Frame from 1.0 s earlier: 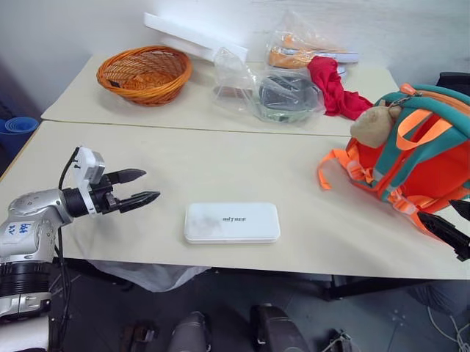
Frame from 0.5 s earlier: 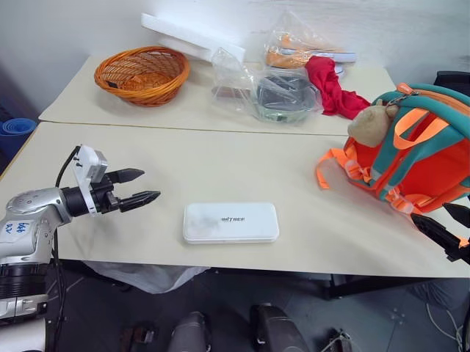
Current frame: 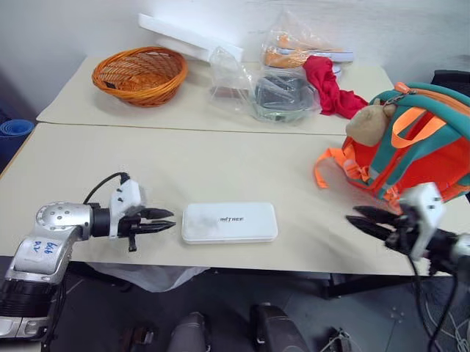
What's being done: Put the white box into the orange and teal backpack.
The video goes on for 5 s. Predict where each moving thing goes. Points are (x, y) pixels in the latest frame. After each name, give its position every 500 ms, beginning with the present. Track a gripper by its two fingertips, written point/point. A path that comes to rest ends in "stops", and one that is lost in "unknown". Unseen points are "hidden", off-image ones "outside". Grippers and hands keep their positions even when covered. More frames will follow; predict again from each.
white box: (231, 222) (234, 221) (250, 219) (254, 219) (253, 216) (245, 195) (230, 160) (220, 135) (214, 106) (250, 123) (264, 131)
orange and teal backpack: (413, 150) (413, 150) (413, 150) (413, 150) (413, 150) (413, 150) (407, 150) (393, 151) (369, 160) (350, 182) (362, 177)
beige plush keychain: (372, 125) (372, 125) (372, 125) (372, 125) (372, 125) (372, 125) (362, 126) (338, 129) (300, 146) (303, 183) (318, 176)
left gripper: (174, 214)/(176, 224) (187, 218)/(187, 221) (193, 210)/(196, 216) (203, 219)/(206, 218) (239, 218)/(243, 215) (225, 198)/(228, 194) (207, 168)/(210, 164) (196, 148)/(199, 143) (188, 124)/(192, 120) (214, 138)/(218, 139) (233, 129)/(235, 141)
right gripper: (345, 216)/(352, 208) (295, 214)/(296, 212) (302, 212)/(303, 210) (295, 213)/(297, 210) (294, 210)/(295, 208) (346, 206)/(366, 203) (364, 186)/(393, 184) (332, 178)/(347, 178) (301, 194)/(305, 197) (333, 229)/(336, 230) (338, 218)/(341, 220)

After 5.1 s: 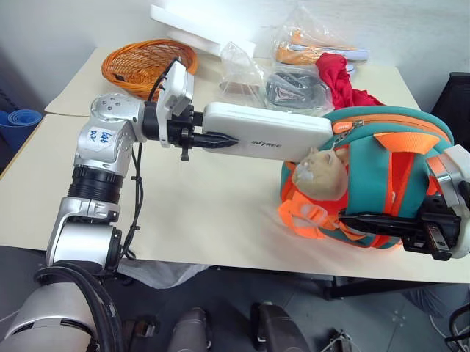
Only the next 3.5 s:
white box: (267, 133) (278, 117) (303, 156) hidden hidden hidden hidden hidden
beige plush keychain: (321, 175) (323, 172) (325, 181) (310, 176) (315, 172) (311, 164) (281, 176) (263, 202)
left gripper: (236, 127)/(239, 142) (244, 114)/(247, 128) (283, 145)/(281, 163) (308, 134)/(299, 171) (314, 146)/(311, 185) (306, 147)/(308, 172) (273, 163)/(272, 175) (258, 190)/(255, 199)
right gripper: (339, 216)/(342, 219) (342, 224)/(345, 226) (339, 211)/(342, 213) (322, 212)/(326, 213) (319, 216)/(322, 216) (324, 215)/(328, 214) (340, 214)/(344, 213) (351, 211)/(355, 210)

